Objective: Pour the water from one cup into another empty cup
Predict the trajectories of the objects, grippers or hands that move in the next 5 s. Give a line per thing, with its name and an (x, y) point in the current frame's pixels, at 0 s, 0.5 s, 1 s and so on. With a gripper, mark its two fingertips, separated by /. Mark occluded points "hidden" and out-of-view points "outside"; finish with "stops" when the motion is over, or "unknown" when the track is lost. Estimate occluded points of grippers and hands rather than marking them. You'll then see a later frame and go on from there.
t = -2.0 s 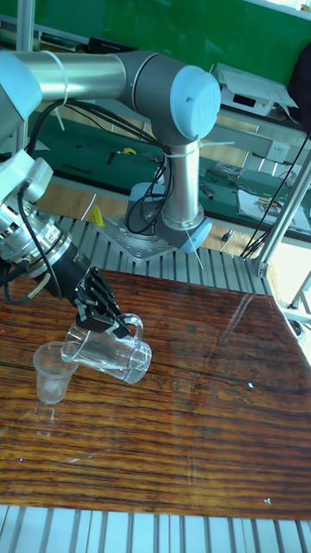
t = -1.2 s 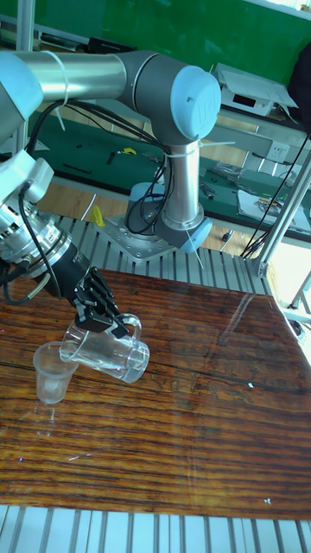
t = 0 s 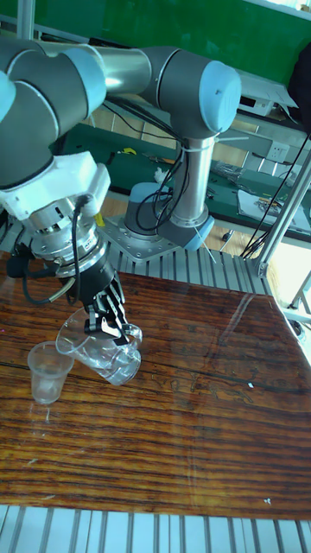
clear mug with handle: (100, 346) (101, 345) (102, 344) (104, 343) (99, 343) (105, 341) (105, 347) (104, 357) (103, 359) (104, 352) (105, 345)
black two-finger gripper: (122, 344)/(129, 338) (122, 347)/(130, 341) (121, 350)/(130, 344) (121, 353)/(130, 347) (115, 357)/(125, 352) (112, 360)/(126, 357) (106, 370)/(121, 368) (99, 381)/(114, 382) (95, 385)/(110, 387) (95, 378)/(109, 380) (94, 370)/(109, 373)

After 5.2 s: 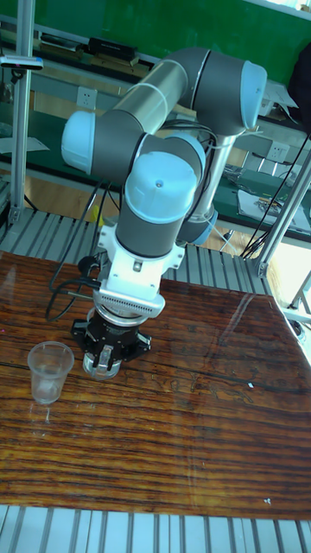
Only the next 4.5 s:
clear mug with handle: (106, 342) (105, 344) (105, 346) (104, 348) stops
black two-finger gripper: (94, 367)/(109, 371) (94, 369)/(109, 372) (94, 370)/(109, 373) (94, 371)/(110, 374) (88, 369)/(119, 373) (92, 364)/(113, 367) (96, 359)/(108, 360) (99, 355)/(104, 356) (100, 358)/(104, 359) (100, 361)/(104, 362)

